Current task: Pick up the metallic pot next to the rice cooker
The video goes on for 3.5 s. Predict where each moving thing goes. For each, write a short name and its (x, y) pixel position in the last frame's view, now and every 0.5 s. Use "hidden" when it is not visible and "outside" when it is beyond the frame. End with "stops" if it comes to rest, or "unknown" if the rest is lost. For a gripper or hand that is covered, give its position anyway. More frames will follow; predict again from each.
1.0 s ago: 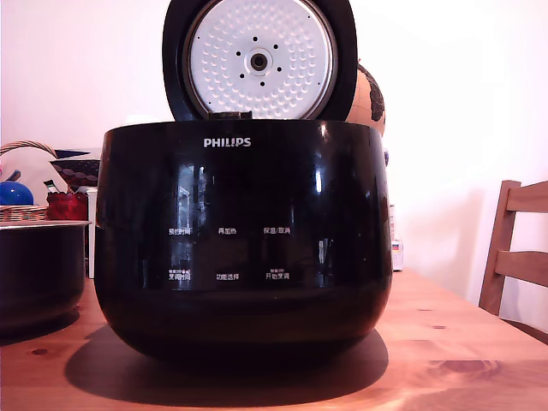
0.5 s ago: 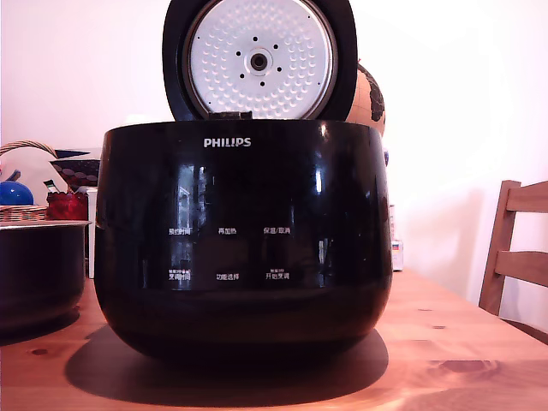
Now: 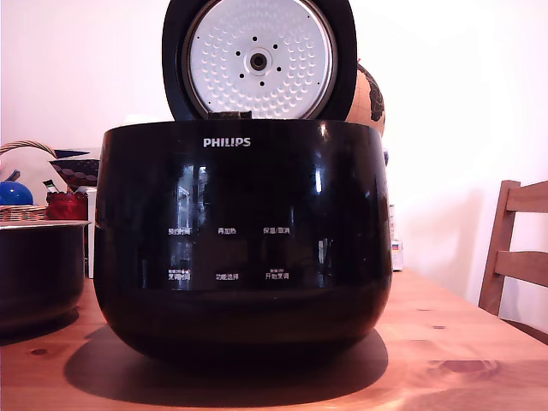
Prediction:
dark metallic pot: (39, 277) (39, 277) (39, 277) (39, 277) (28, 267) (17, 257) (17, 198) (26, 108)

